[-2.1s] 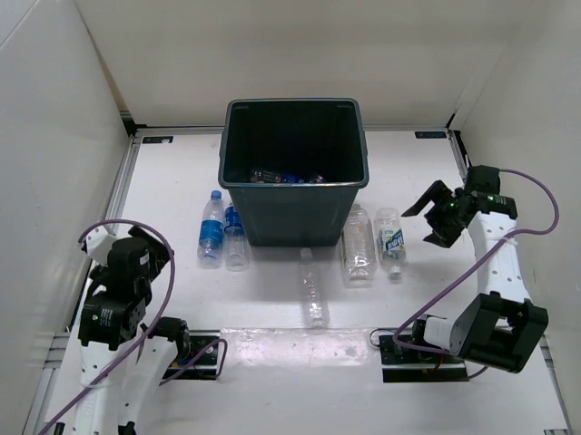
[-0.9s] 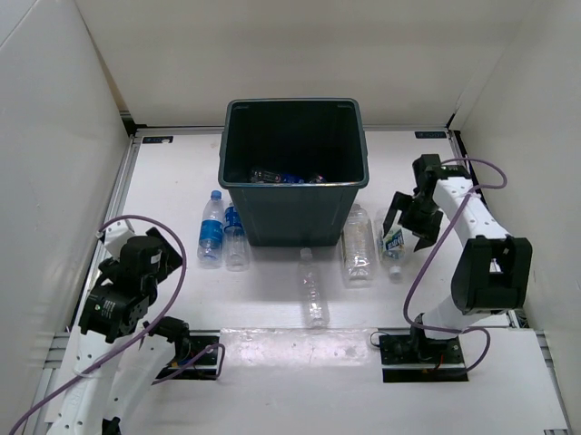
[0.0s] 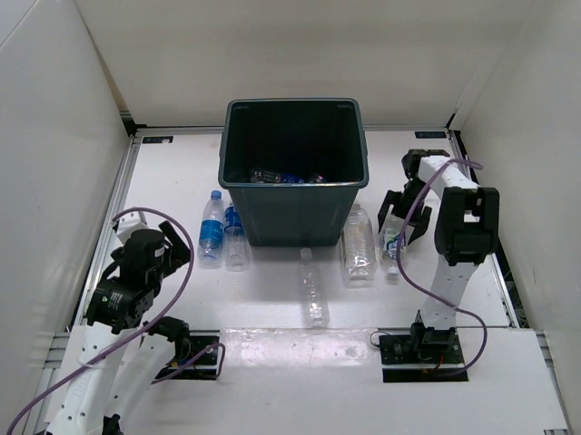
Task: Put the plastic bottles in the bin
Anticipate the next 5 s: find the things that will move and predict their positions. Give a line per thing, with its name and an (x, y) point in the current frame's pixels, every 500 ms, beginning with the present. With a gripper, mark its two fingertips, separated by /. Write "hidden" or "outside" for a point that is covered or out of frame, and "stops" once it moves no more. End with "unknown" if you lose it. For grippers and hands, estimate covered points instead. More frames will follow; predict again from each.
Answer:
small bottle with green and blue label: (393, 243) (402, 232) (411, 195) (394, 122) hidden hidden hidden hidden hidden hidden hidden
large square clear bottle: (359, 245) (359, 245) (359, 245) (359, 245) (359, 245) (359, 245) (358, 245) (356, 245) (359, 248) (365, 250) (367, 253)
robot's left gripper: (153, 262)/(184, 245) (162, 257)/(192, 243) (166, 256)/(196, 241) (174, 257)/(203, 241) (175, 259)/(205, 245) (170, 259)/(201, 245) (168, 264)/(200, 251) stops
robot's right gripper: (382, 234)/(409, 244) (385, 238)/(404, 246) (420, 184)/(437, 198) (416, 101)/(428, 118) (305, 120)/(326, 131) (350, 96)/(371, 113) (383, 191)/(405, 211) (348, 231)/(373, 245) (348, 239)/(374, 252) (356, 241)/(380, 255) (356, 250)/(383, 259)

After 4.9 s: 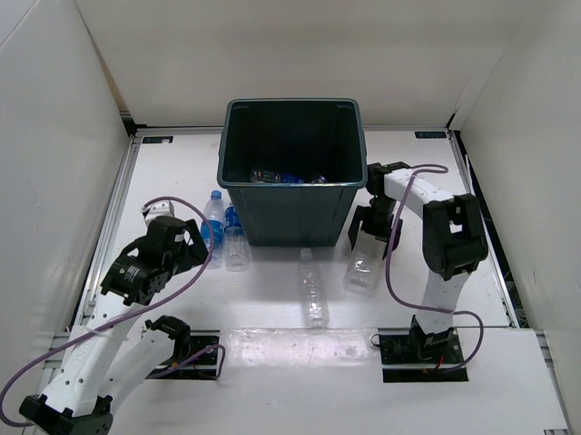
large square clear bottle: (366, 253) (391, 220) (416, 135) (381, 93) (320, 164) (300, 169) stops
blue-label bottle with blue cap: (212, 230) (212, 230) (212, 230) (212, 230) (212, 230) (212, 230) (212, 230) (212, 230) (212, 228) (212, 227) (204, 212)
robot's left gripper: (171, 261)/(203, 250) (168, 260)/(201, 249) (173, 256)/(205, 246) (175, 255)/(207, 246) (179, 256)/(211, 248) (183, 260)/(215, 251) (181, 248)/(210, 234) (185, 238)/(214, 229) (191, 239)/(218, 231) (195, 240)/(220, 232) (195, 232)/(215, 226)
robot's right gripper: (355, 250)/(383, 258) (382, 230)/(408, 243) (418, 132)/(438, 155) (360, 86)/(380, 105) (331, 115)/(356, 129) (364, 131)/(390, 146) (385, 208)/(410, 229) (405, 208)/(428, 231) (417, 190)/(438, 214) (418, 189)/(437, 214) (417, 180)/(436, 205)

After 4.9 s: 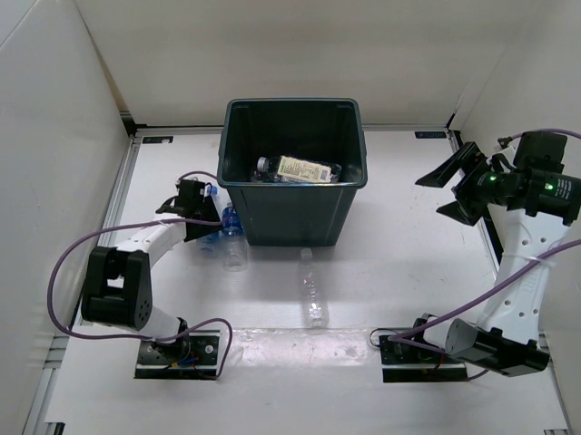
blue-label bottle with blue cap: (209, 223) (194, 163) (243, 122) (273, 139) (279, 171) stops
blue-label bottle with white cap: (234, 235) (234, 235) (234, 235) (234, 235) (234, 235) (234, 235) (234, 235) (234, 233) (219, 227) (180, 160) (170, 78)
robot's left gripper: (197, 235)/(217, 228) (166, 180)/(188, 173) (202, 112)/(228, 112) (243, 115)/(277, 120) (138, 139)/(168, 122) (182, 218)/(203, 201) (209, 232)/(232, 217) (219, 236)/(241, 221) (223, 236)/(240, 225) (172, 172)/(190, 160) (168, 81)/(189, 73)
robot's right gripper: (418, 182)/(437, 208) (399, 169)/(418, 193) (396, 166)/(415, 191) (397, 166)/(416, 191) (395, 166)/(414, 189) (400, 164)/(420, 188) (406, 161)/(426, 185) (412, 160)/(432, 184) (414, 159)/(434, 184) (406, 160)/(426, 184) (402, 160)/(422, 183)

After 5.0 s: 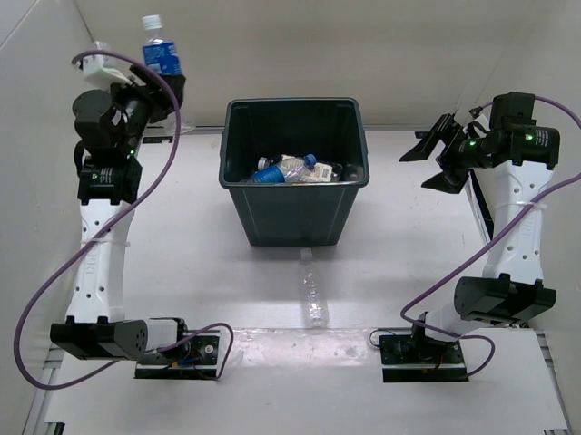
blue-label bottle with white cap: (166, 76) (290, 137) (329, 169) (330, 170) (330, 170) (330, 170) (329, 167) (327, 164) stops
slim clear unlabelled bottle: (312, 289) (312, 289) (312, 289) (312, 289) (312, 289) (312, 289) (310, 288) (313, 295) (333, 278) (336, 139) (272, 131)
robot's left gripper: (163, 85)/(183, 76) (262, 97)/(290, 97) (207, 110)/(239, 106) (133, 206)/(171, 197) (130, 226)/(168, 215) (138, 231)/(175, 221) (147, 232)/(183, 225) (145, 235)/(181, 228) (142, 232)/(179, 225) (152, 224)/(187, 216) (166, 220)/(200, 214)
robot's right gripper: (402, 160)/(422, 183) (400, 161)/(421, 184) (401, 177)/(423, 199) (376, 277)/(403, 278) (327, 298)/(354, 285) (313, 292)/(336, 279) (297, 297)/(320, 284) (303, 298)/(320, 290) (323, 300)/(339, 286) (321, 148)/(345, 139) (279, 99)/(312, 90)

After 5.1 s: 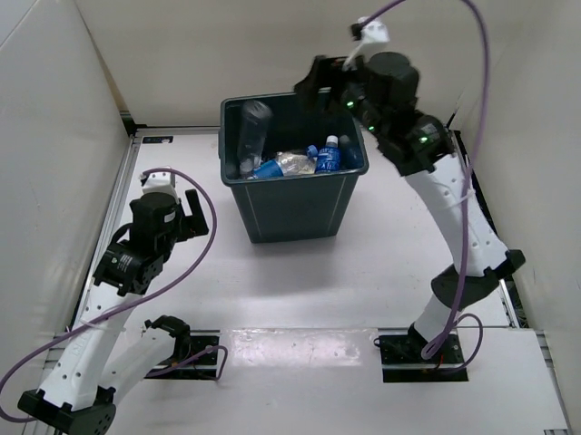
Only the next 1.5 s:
slim clear unlabelled bottle: (252, 140) (260, 149) stops
robot's left gripper: (166, 220)/(201, 214) (174, 217)/(208, 215) (162, 229)/(196, 223) (134, 266)/(160, 243)
robot's right gripper: (298, 86)/(332, 83) (417, 143)/(447, 159) (421, 210)/(450, 229) (445, 218)/(476, 241)

